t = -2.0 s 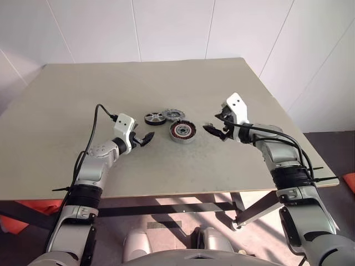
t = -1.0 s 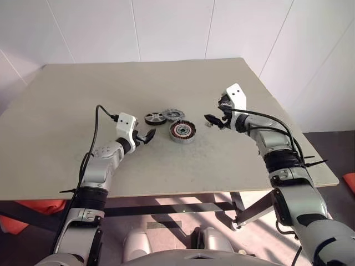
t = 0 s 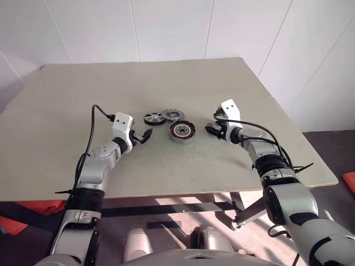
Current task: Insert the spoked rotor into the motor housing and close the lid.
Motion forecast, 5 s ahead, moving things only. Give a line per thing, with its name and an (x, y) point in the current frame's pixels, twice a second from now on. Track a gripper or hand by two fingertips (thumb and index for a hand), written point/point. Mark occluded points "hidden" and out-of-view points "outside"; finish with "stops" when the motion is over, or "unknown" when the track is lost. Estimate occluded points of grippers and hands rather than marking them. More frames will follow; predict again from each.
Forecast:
small metal gear: (209, 125) (208, 119) hidden hidden hidden hidden (183, 130) stops
left gripper: (152, 129)/(150, 130) (153, 129)/(151, 130) (153, 129)/(151, 130) (153, 129)/(151, 131) (153, 129)/(151, 131) (153, 130)/(150, 132) (153, 131)/(150, 132) (153, 131)/(150, 133) (153, 131)/(150, 133) (153, 130)/(151, 132) (162, 122)/(160, 125)
right gripper: (205, 127)/(215, 122) (204, 120)/(209, 117) (194, 116)/(196, 113) (185, 124)/(187, 121) (178, 130)/(180, 127) (177, 130)/(180, 127) (181, 126)/(183, 123) (179, 124)/(180, 121) (176, 121)/(179, 118) (181, 121)/(182, 118) (188, 109)/(190, 107)
human hand: outside outside outside outside outside outside outside outside outside (335, 147)/(336, 153) (338, 101)/(331, 103)

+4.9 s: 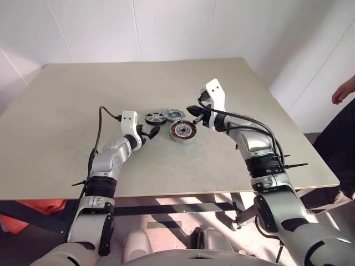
spoked rotor: (156, 119) (157, 114) (155, 115) (152, 112) (163, 100) (179, 119) (186, 125) (187, 128) (185, 127) stops
left gripper: (159, 126)/(157, 128) (174, 109)/(171, 114) (160, 112)/(163, 116) (153, 112)/(154, 115) (163, 99)/(164, 104) (177, 120)/(176, 124) (186, 124)/(185, 128) (187, 126)/(186, 130) (187, 120)/(185, 127) (183, 131)/(181, 137) (176, 136)/(175, 140)
right gripper: (186, 109)/(188, 106) (194, 112)/(196, 110) (197, 113)/(199, 111) (199, 112)/(201, 110) (211, 111)/(213, 109) (220, 114)/(221, 112) (221, 116)/(223, 114) (222, 116)/(223, 114) (221, 116)/(222, 114) (219, 115)/(221, 113) (207, 109)/(209, 106)
human hand: (340, 101)/(333, 103) (329, 99)/(322, 103) (344, 102)/(336, 106) (353, 106)/(342, 111) (352, 110)/(343, 113) (347, 108)/(338, 112) (344, 109)/(336, 113) (341, 107)/(333, 110) stops

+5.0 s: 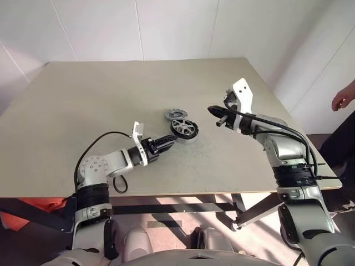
spoked rotor: (183, 128) (183, 128) (183, 126) (184, 125) (186, 124) (186, 125) (186, 125) (186, 124) (181, 122) stops
left gripper: (176, 136)/(175, 140) (167, 133)/(165, 136) (160, 130)/(159, 133) (163, 132)/(161, 135) (165, 132)/(164, 135) (169, 132)/(167, 135) (165, 136)/(164, 139) stops
right gripper: (207, 109)/(209, 106) (187, 119)/(189, 117) (178, 126)/(180, 123) (181, 126)/(183, 123) (187, 130)/(191, 128) (190, 120)/(197, 113) (183, 124)/(190, 118) (184, 127)/(190, 120) (186, 126)/(189, 122) (184, 122)/(186, 120) (180, 120)/(183, 117)

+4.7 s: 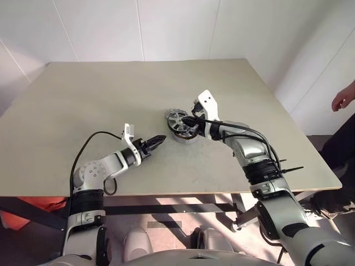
spoked rotor: (179, 122) (179, 122) (179, 122) (179, 122) (180, 121) (185, 118) (185, 123) (184, 127) stops
right gripper: (181, 120)/(184, 117) (179, 120)/(183, 117) (177, 121)/(182, 116) (176, 121)/(182, 116) (179, 121)/(183, 117) (183, 118)/(186, 115) (184, 122)/(187, 119) (183, 126)/(186, 122) (185, 126)/(189, 122) (183, 126)/(189, 121) (184, 122)/(187, 119)
human hand: (342, 108)/(334, 110) (342, 108)/(334, 110) (343, 108)/(334, 111) (343, 108)/(334, 111) (343, 108)/(335, 112) (344, 109)/(335, 112) (343, 109)/(334, 112) (343, 109)/(334, 112) (341, 106)/(334, 110) (354, 106)/(352, 103) outside

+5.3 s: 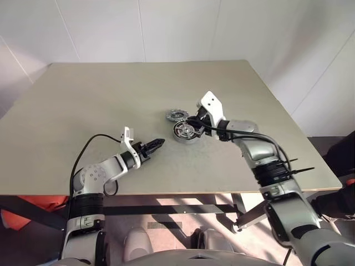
spoked rotor: (186, 130) (184, 130) (182, 130) (181, 128) (182, 127) (180, 126) (171, 130) (164, 131) (159, 127) (152, 132) (154, 132)
round motor housing: (186, 132) (184, 132) (182, 132) (181, 131) (181, 129) (180, 128) (170, 134) (164, 134) (158, 129) (152, 134) (154, 134)
gray motor lid: (177, 115) (176, 115) (174, 115) (176, 113) (178, 112) (184, 116) (183, 125) (190, 127) (184, 131) (179, 133) (180, 133)
left gripper: (165, 139)/(163, 142) (165, 138)/(164, 141) (165, 139)/(164, 141) (165, 140)/(164, 143) (165, 140)/(163, 143) (161, 142)/(160, 145) (145, 137)/(143, 140) (139, 147)/(138, 150) (141, 148)/(141, 151) (144, 141)/(144, 145) (167, 120)/(165, 124)
right gripper: (186, 120)/(188, 117) (189, 127)/(191, 123) (190, 132)/(192, 127) (185, 135)/(186, 124) (184, 136)/(186, 121) (183, 137)/(185, 118) (165, 139)/(171, 125) (155, 133)/(158, 121) (148, 123)/(151, 119) (140, 101)/(142, 99) (184, 116)/(186, 114)

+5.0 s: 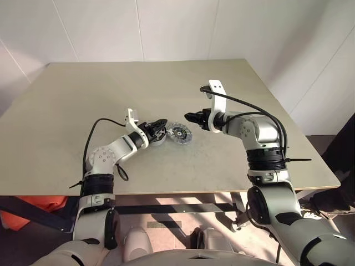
spoked rotor: (154, 132) (154, 132) (155, 132) (154, 132) (154, 133) (150, 134) (146, 134) (149, 134) stops
round motor housing: (154, 134) (154, 134) (155, 134) (154, 135) (154, 135) (150, 136) (146, 137) (149, 136) stops
gray motor lid: (180, 133) (180, 133) (181, 134) (180, 134) (180, 135) (175, 135) (170, 135) (173, 134) (176, 131) (172, 122) (149, 126)
left gripper: (167, 120)/(165, 124) (164, 128)/(162, 133) (164, 132)/(162, 138) (163, 133)/(161, 139) (162, 134)/(159, 140) (159, 135)/(156, 140) (155, 135)/(153, 141) (157, 135)/(155, 141) stops
right gripper: (184, 116)/(186, 114) (192, 128)/(197, 132) (193, 126)/(201, 137) (190, 128)/(199, 141) (187, 130)/(197, 144) (179, 130)/(189, 145) (165, 131)/(176, 145) (160, 130)/(171, 143) (162, 125)/(170, 137) (164, 110)/(175, 127) (149, 108)/(160, 119)
human hand: outside outside outside outside outside outside (343, 96)/(339, 100) (350, 100)/(346, 103) (354, 103)/(351, 106) stops

